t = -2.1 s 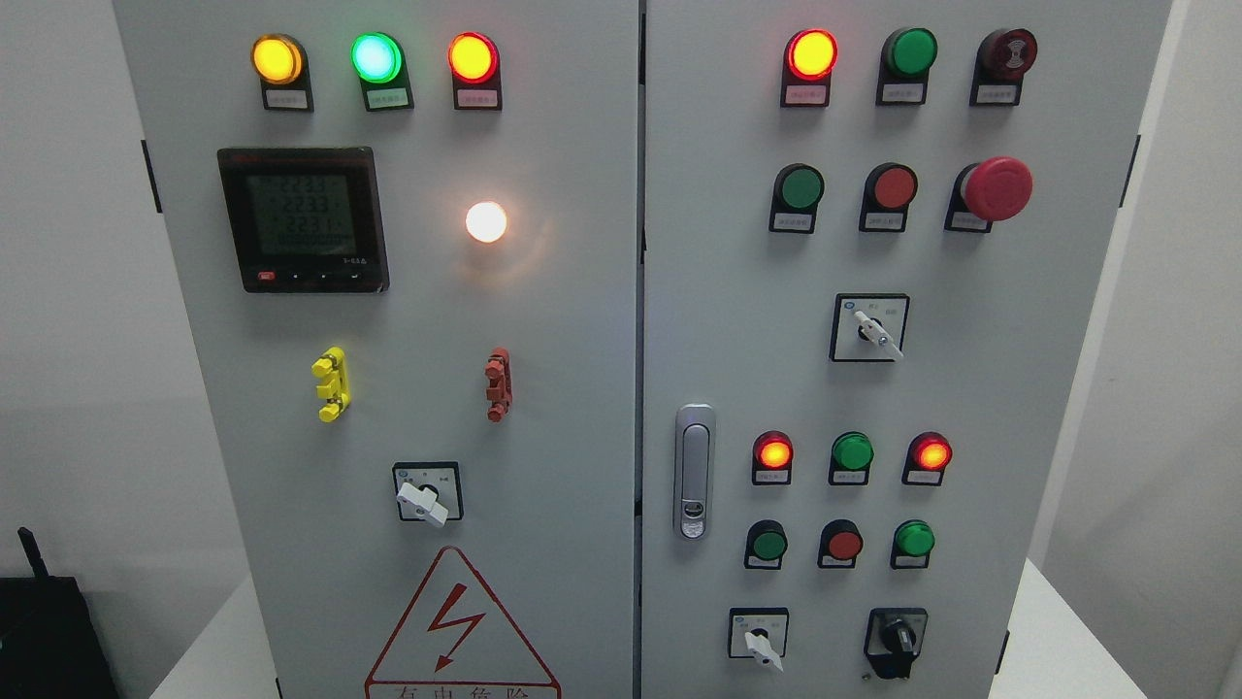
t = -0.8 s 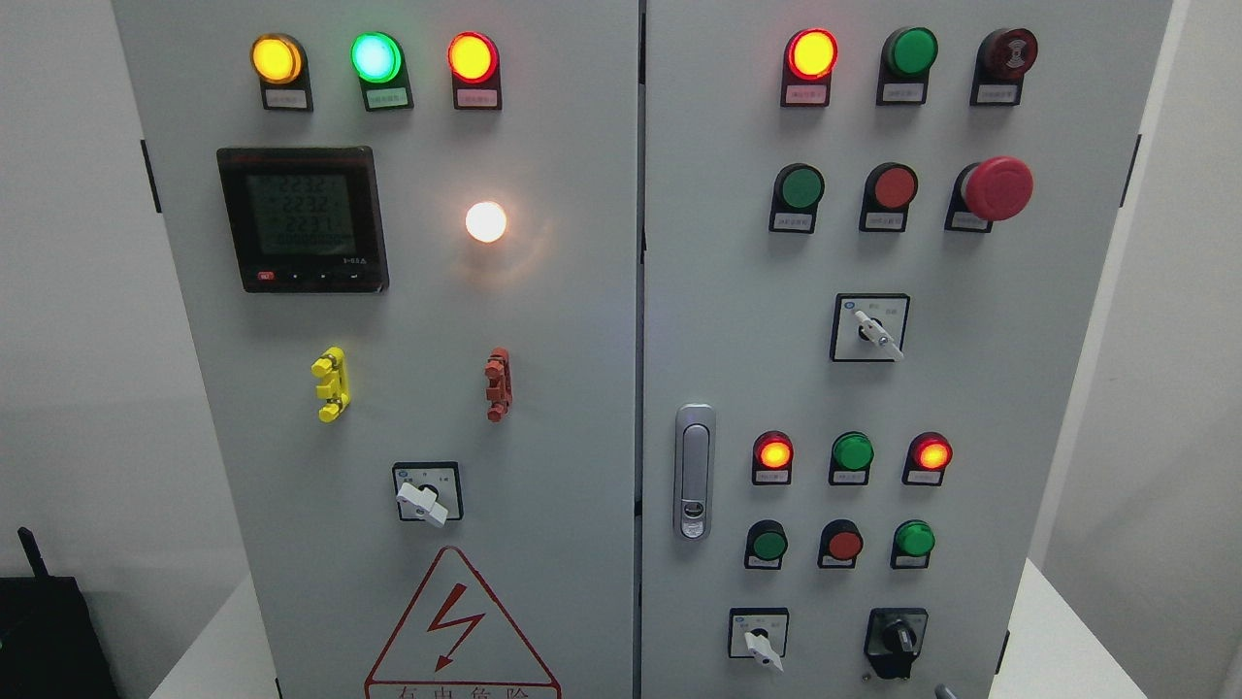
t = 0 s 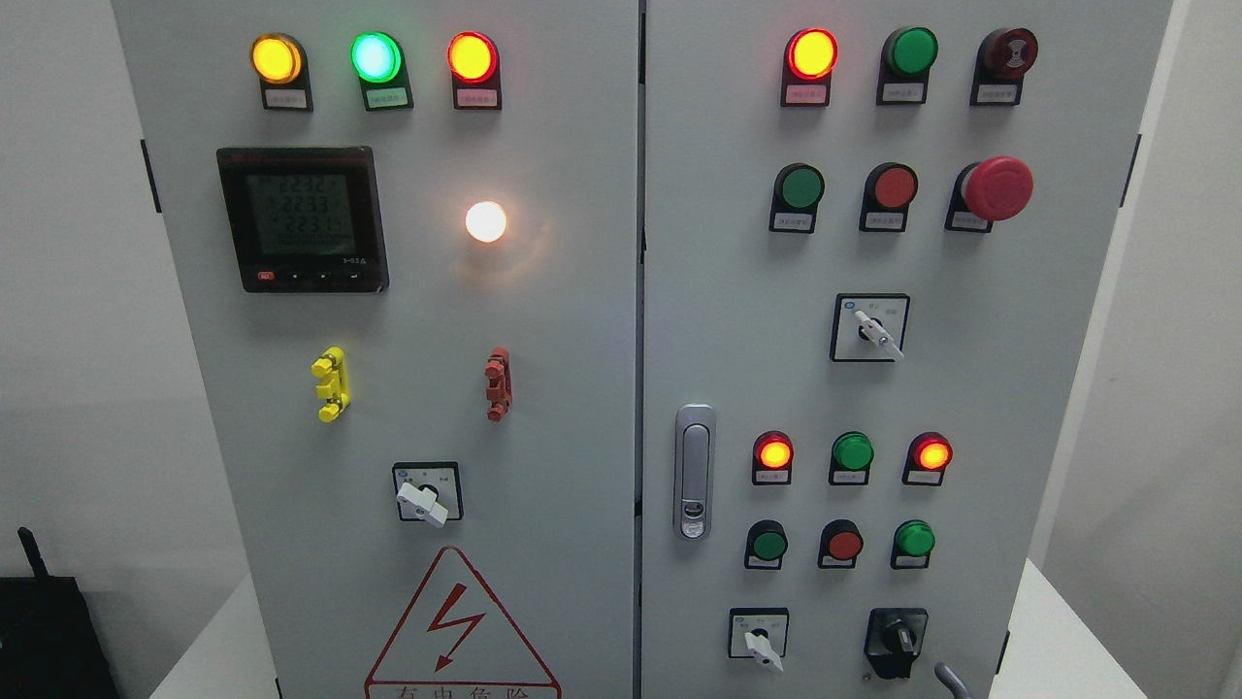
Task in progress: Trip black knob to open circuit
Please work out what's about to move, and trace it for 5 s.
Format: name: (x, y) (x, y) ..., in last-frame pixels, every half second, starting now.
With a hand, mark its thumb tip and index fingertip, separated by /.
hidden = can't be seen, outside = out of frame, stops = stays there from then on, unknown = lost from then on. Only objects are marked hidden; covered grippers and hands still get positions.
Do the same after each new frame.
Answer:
robot hand: (939, 697)/(941, 670) (933, 697)/(935, 670) (916, 697)/(916, 663) (908, 697)/(910, 663) (904, 697)/(908, 664) (904, 697)/(908, 664) (903, 697)/(907, 664) (898, 697)/(902, 665) (890, 697)/(894, 667) (882, 697)/(886, 669) (877, 697)/(881, 670)

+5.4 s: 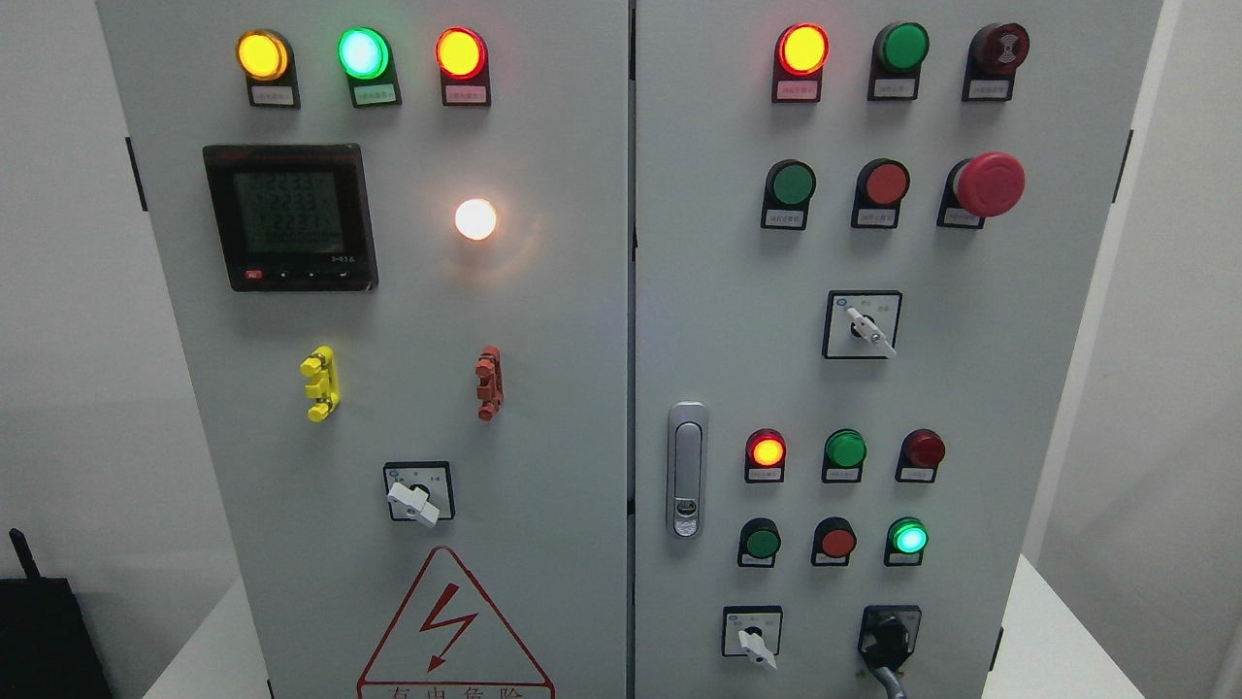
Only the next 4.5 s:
robot hand: (875, 697)/(879, 670) (878, 697)/(881, 670) (880, 697)/(882, 670) (887, 697)/(890, 670) (895, 697)/(899, 670) (902, 697)/(904, 670) (922, 697)/(924, 668) (939, 697)/(941, 678) outside outside

